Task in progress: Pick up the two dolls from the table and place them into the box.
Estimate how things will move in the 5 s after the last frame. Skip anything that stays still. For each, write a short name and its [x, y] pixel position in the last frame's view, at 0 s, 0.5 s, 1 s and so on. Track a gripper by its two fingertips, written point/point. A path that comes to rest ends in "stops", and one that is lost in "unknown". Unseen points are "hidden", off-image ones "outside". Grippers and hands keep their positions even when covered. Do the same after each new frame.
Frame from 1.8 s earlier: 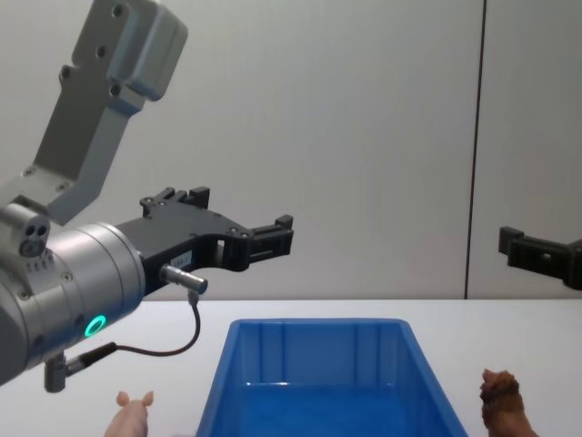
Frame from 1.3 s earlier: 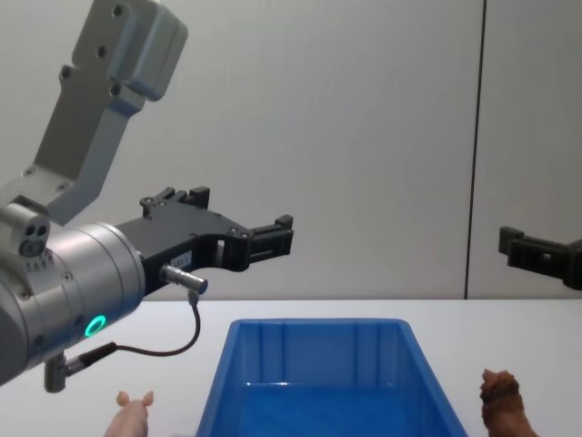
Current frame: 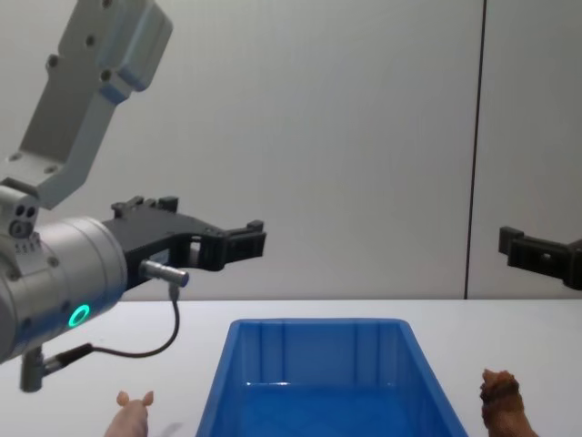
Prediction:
pink toy pig: [128, 426] [128, 426] [128, 426] [128, 426] [128, 426] [129, 425] [130, 424] [143, 359] [179, 279] [240, 268] [305, 364]
robot's left gripper: [170, 211]/[250, 234] [123, 257]/[205, 277] [96, 313]/[181, 332] [87, 364]/[172, 383] [78, 404]/[164, 420] [89, 428]/outside [103, 435]/outside [118, 363]/[149, 368] [163, 271]/[192, 276] [230, 226]/[269, 232] [277, 216]/[352, 225]

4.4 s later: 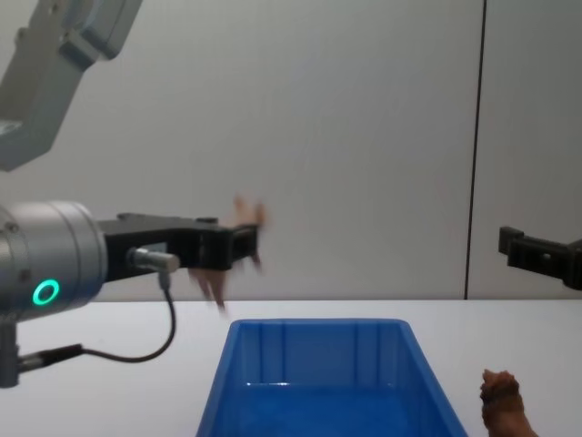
pink toy pig: [227, 249] [292, 345] [348, 427] stops
robot's left gripper: [216, 231]/[249, 237] [271, 217]/[339, 226] [293, 213]/[371, 221] [301, 212]/[379, 219] [303, 211]/[382, 219] [303, 211]/[382, 219] [304, 212]/[382, 219] [304, 212]/[382, 219] [304, 212]/[382, 219] [304, 212]/[382, 219] [313, 212]/[373, 218]
robot's right gripper: [503, 242]/outside [503, 242]/outside [503, 242]/outside [503, 242]/outside [522, 265]/outside [577, 324]/outside outside [574, 410]/outside [573, 427]/outside [579, 433]/outside [572, 418]/outside

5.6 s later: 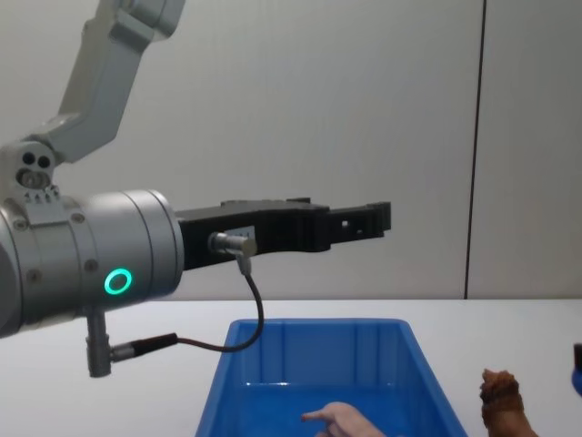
round blue toy: [580, 377] [580, 354] [580, 336] [580, 319] [560, 302] [530, 287] [480, 280] [434, 283] [397, 291] [381, 334] [365, 377]
robot's left gripper: [305, 212]/[380, 219] [303, 212]/[382, 219] [303, 211]/[382, 219] [284, 212]/[363, 219] [242, 216]/[320, 223] [212, 220]/[290, 228] [185, 227]/[264, 234] [158, 234]/[238, 241] [147, 237]/[228, 244] stops
robot's right gripper: [578, 357]/outside [580, 332]/outside outside [578, 300]/outside [555, 285]/[563, 283] [510, 271]/[517, 269] [458, 265]/[465, 263] [413, 270]/[419, 268] [373, 278]/[387, 273] [339, 282]/[379, 267] [330, 286]/[388, 264]

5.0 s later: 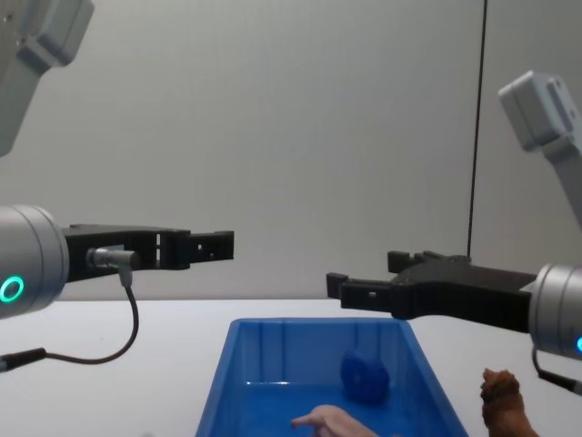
robot's right gripper: [330, 286]/[388, 264] [381, 278]/[440, 259] [435, 285]/[498, 269] [458, 322]/[525, 308] [477, 372]/[546, 358] [489, 405]/[554, 394] [504, 426]/[540, 422] [505, 421]/[524, 419] [518, 354]/[520, 353] [525, 303]/[528, 303] [520, 297]/[530, 297]

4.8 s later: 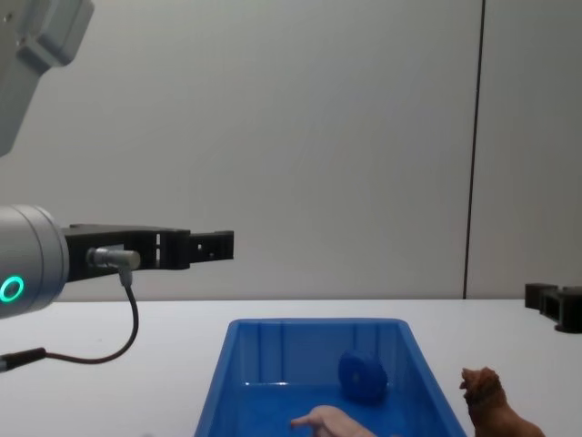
brown toy lion: [499, 418] [499, 418] [499, 418] [499, 418] [499, 418] [500, 409] [503, 387] [497, 342] [461, 297] [389, 292] [338, 415]
robot's right gripper: [527, 298]/[529, 298] [509, 309]/[537, 306] [500, 355]/[561, 346] [499, 394]/[571, 382] [500, 419]/[571, 408] outside/[555, 435] [522, 414]/[540, 411] [516, 343]/[534, 339] [477, 305]/[494, 301] [404, 292]/[423, 288] [366, 292]/[411, 281]

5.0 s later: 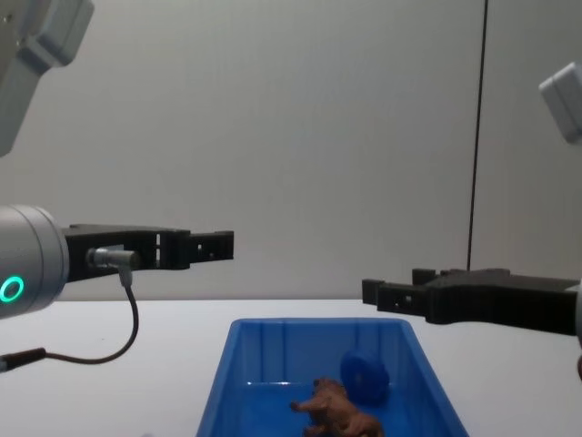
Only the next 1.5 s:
robot's right gripper: [366, 292]/[411, 281] [397, 268]/[457, 258] [441, 245]/[503, 239] [455, 238]/[519, 233]

